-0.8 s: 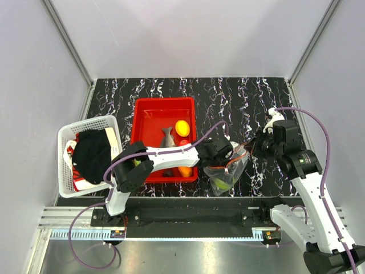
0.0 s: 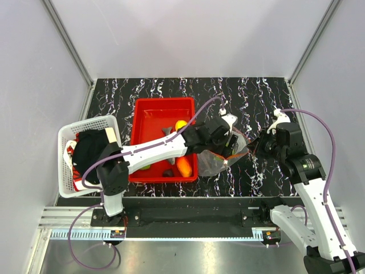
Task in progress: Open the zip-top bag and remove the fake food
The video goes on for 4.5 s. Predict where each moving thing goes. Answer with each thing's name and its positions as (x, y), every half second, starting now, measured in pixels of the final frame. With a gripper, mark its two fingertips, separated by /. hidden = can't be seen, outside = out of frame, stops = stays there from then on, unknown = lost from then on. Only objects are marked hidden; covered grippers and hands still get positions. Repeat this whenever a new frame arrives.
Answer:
clear zip-top bag with orange zipper: (222, 155) (221, 149) (220, 142) (225, 144) (232, 150) (241, 158) (238, 157) (251, 143) (268, 140) (264, 150)
smooth green fake fruit: hidden hidden (233, 131) (234, 143) (237, 154) (242, 157) (227, 128) (179, 105) (154, 122) (151, 134)
robot's left gripper: (217, 148)/(230, 155) (233, 147)/(243, 153) (224, 133)/(237, 134) (233, 132)/(249, 138) (228, 151)/(238, 162) (237, 153)/(244, 167) (221, 127)/(234, 138) (170, 107)/(185, 107) (148, 126)/(161, 124) (143, 134)/(157, 132)
robot's right gripper: (248, 146)/(248, 146) (250, 145)/(250, 145) (248, 142)/(248, 142) (250, 141)/(250, 141) (249, 138)/(249, 138) (244, 135)/(244, 135) (249, 142)/(249, 142) (266, 134)/(266, 134) (265, 123)/(266, 123) (241, 125)/(262, 129)

